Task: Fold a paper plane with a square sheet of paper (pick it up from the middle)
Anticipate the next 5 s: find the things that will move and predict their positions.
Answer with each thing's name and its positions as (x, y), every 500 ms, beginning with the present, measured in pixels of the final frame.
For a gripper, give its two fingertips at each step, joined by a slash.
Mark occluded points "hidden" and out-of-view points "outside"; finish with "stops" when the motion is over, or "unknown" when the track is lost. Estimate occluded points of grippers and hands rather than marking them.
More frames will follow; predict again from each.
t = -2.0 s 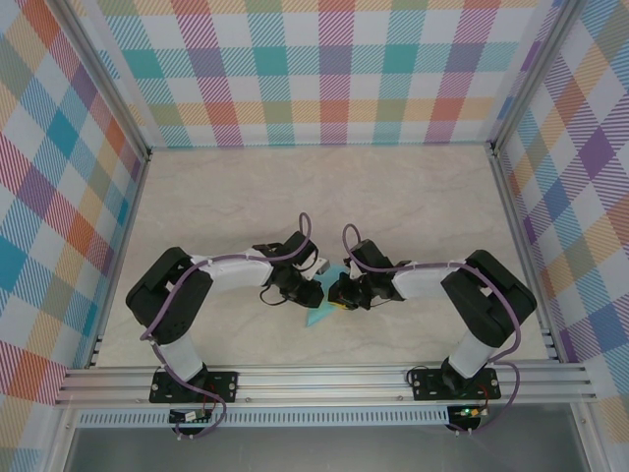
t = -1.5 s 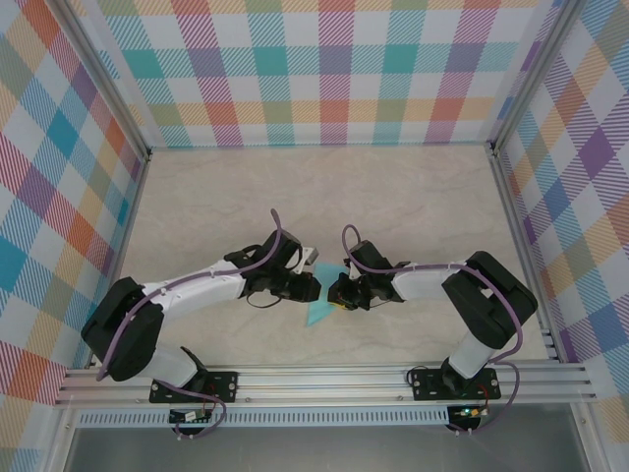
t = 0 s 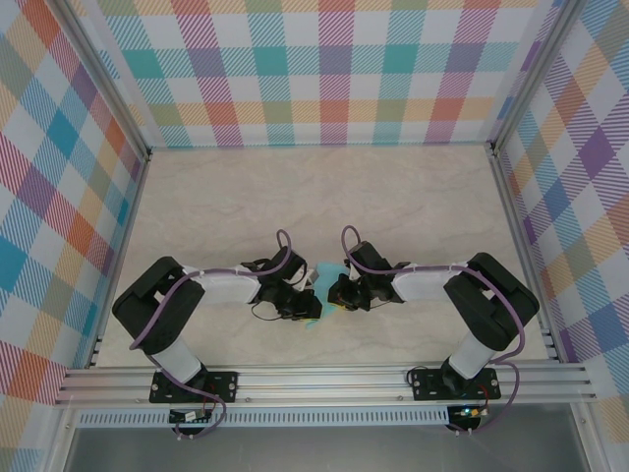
robot's left gripper: (316, 317)/(320, 317) (316, 316)/(321, 315) (313, 324)/(318, 324) (307, 324)/(312, 324) (310, 327)/(316, 326) (301, 323)/(307, 322) (314, 310)/(317, 310) stops
robot's right gripper: (330, 301)/(333, 302) (330, 301)/(333, 302) (330, 301)/(333, 302) (330, 301)/(333, 302) (330, 301)/(333, 302) (330, 301)/(334, 302) (330, 300)/(334, 302) (328, 297)/(331, 298) (320, 309)/(321, 309) stops

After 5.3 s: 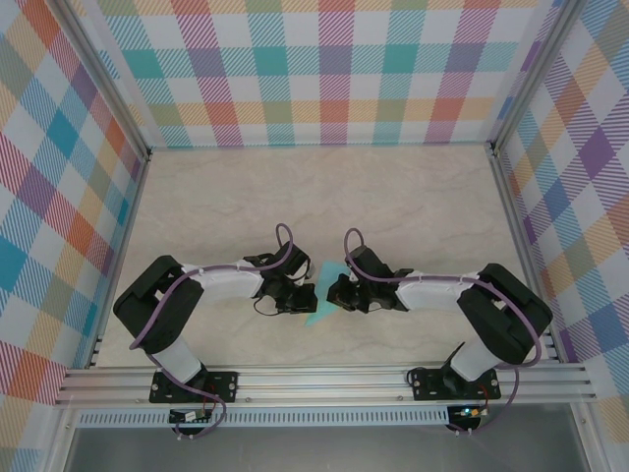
robot's left gripper: (312, 311)/(314, 311) (312, 311)/(314, 311) (313, 311)/(314, 311) (313, 311)/(314, 311) (313, 311)/(314, 311) (311, 309)/(315, 309) (326, 299)/(331, 298) (329, 308)/(334, 307) (327, 312)/(327, 312) stops
robot's right gripper: (328, 300)/(330, 301) (334, 304)/(336, 305) (340, 301)/(342, 302) (346, 299)/(349, 301) (337, 292)/(340, 294) (334, 299)/(337, 301) stops

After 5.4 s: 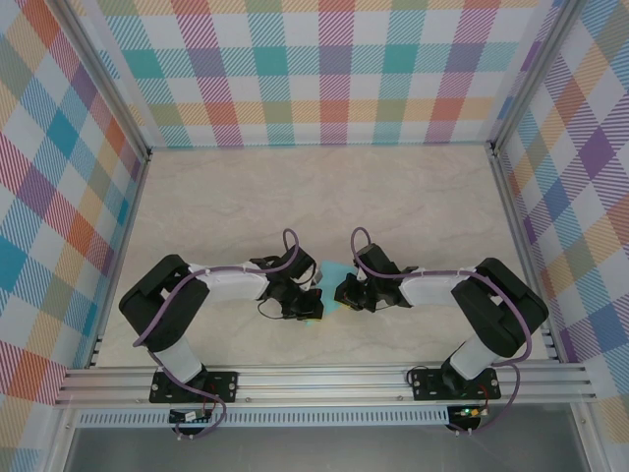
robot's left gripper: (320, 319)/(320, 319) (313, 321)/(313, 321) (310, 322)/(310, 322) (299, 311)/(301, 311) (315, 297)/(318, 297) (312, 296)/(314, 297) (311, 296)/(314, 296) (305, 298)/(319, 301) (306, 309)/(321, 315) (309, 307)/(320, 312) (310, 308)/(318, 312)
robot's right gripper: (336, 300)/(338, 301) (336, 299)/(338, 301) (336, 299)/(338, 301) (338, 298)/(341, 300) (348, 289)/(360, 295) (341, 296)/(353, 302) (333, 291)/(339, 294) (331, 287)/(335, 288) stops

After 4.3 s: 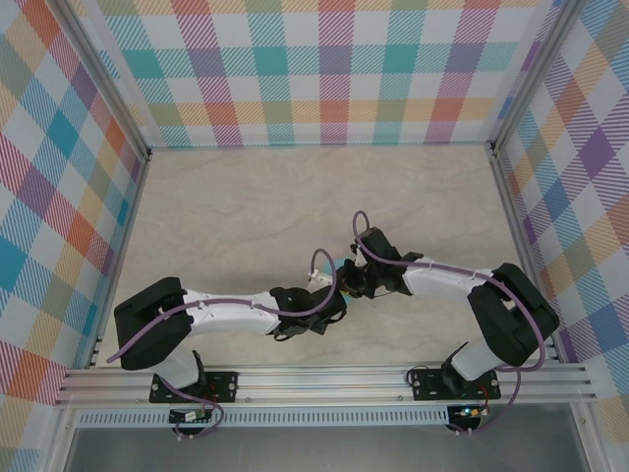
robot's left gripper: (309, 305)/(323, 312) (310, 307)/(319, 311) (310, 309)/(317, 312) (313, 310)/(314, 310) (312, 308)/(312, 308) (315, 307)/(315, 307) (317, 308)/(317, 308) (316, 309)/(318, 309) (317, 312)/(317, 312) stops

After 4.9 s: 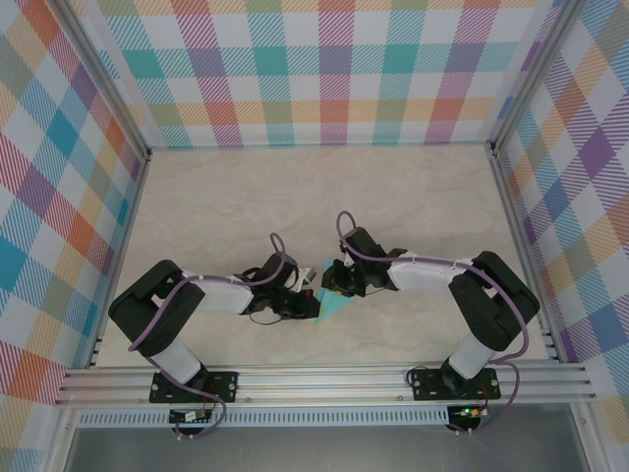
robot's left gripper: (321, 313)/(321, 313) (318, 310)/(318, 310) (317, 310)/(317, 310) (318, 310)/(318, 310) (318, 309)/(318, 309) (316, 309)/(317, 308) (314, 309)/(315, 309) (313, 311)/(314, 311) (312, 313)/(312, 313) (309, 317)/(309, 317) (308, 302)/(310, 302)

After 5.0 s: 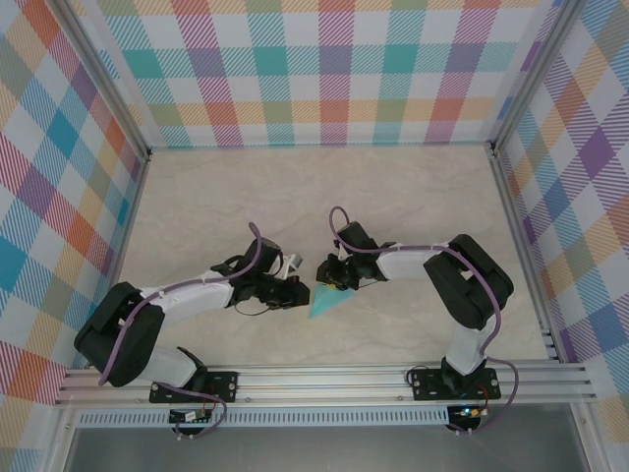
robot's left gripper: (309, 302)/(311, 301) (318, 303)/(321, 302) (314, 311)/(316, 310) (311, 307)/(314, 307) (315, 310)/(319, 309) (306, 318)/(310, 317) (316, 300)/(319, 299) (316, 315)/(319, 314) (313, 317)/(316, 316) (315, 299)/(318, 299) (320, 298)/(322, 298)

